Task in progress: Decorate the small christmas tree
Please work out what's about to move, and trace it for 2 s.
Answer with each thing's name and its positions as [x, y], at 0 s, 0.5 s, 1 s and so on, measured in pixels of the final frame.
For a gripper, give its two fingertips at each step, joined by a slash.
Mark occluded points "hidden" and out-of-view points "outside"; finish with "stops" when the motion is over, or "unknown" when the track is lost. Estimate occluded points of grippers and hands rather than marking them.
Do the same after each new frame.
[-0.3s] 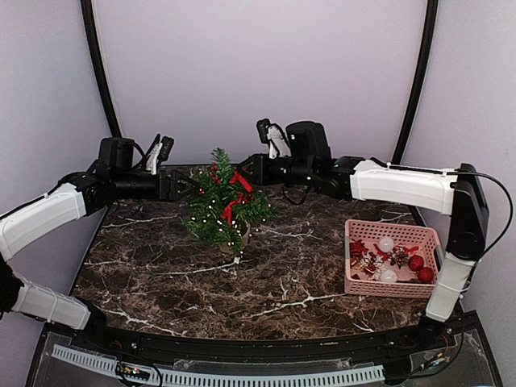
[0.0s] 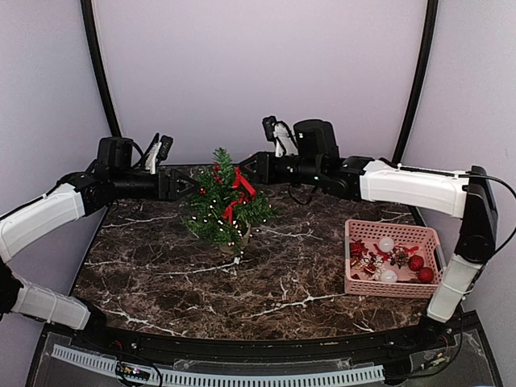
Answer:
robot's left gripper: [184, 186]/[198, 185] [175, 178]/[190, 177] [165, 151]/[186, 149] [115, 189]/[134, 182] [104, 209]/[126, 203]
robot's right gripper: [240, 167]/[250, 167] [244, 165]/[265, 164] [281, 149]/[309, 152] [359, 177]/[383, 186] [404, 189]/[428, 199]

